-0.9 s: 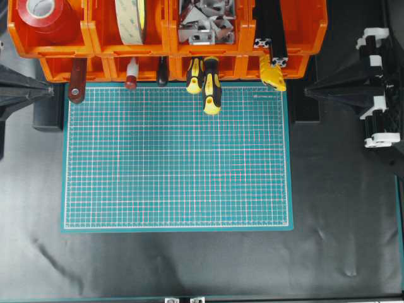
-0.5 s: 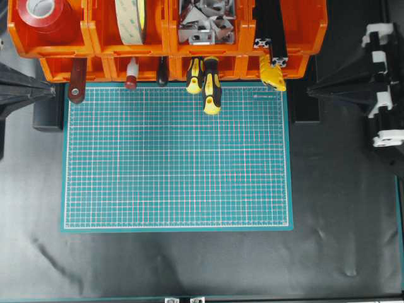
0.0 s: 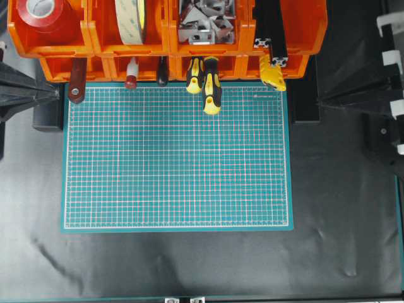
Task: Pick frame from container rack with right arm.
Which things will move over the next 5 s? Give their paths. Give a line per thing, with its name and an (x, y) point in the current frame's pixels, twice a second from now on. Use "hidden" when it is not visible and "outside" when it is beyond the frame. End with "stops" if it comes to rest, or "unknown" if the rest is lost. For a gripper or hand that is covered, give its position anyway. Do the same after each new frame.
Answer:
black aluminum extrusion frame: (276, 30) (276, 30) (276, 30) (276, 30) (276, 30) (276, 30) (275, 29) (275, 29) (275, 29) (290, 32) (286, 71)
robot's right gripper: (338, 96) (310, 73) (326, 67) (314, 91) (316, 91) (313, 93) (274, 73) (283, 62) (286, 62) (294, 64) (310, 133)

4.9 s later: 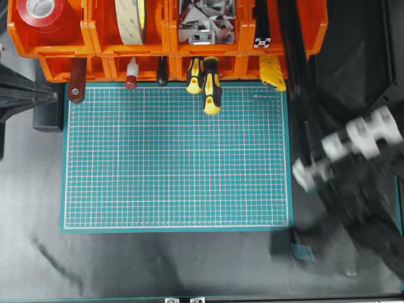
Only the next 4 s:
black aluminum extrusion frame: (294, 43) (256, 182) (225, 176) (194, 167) (177, 164) (180, 166) (185, 167) stops
robot's left gripper: (21, 84) outside outside outside outside outside outside outside outside
robot's right gripper: (309, 103) (295, 248) (259, 244) (205, 189) (190, 182) (201, 184) (209, 187) (228, 193) (249, 178)

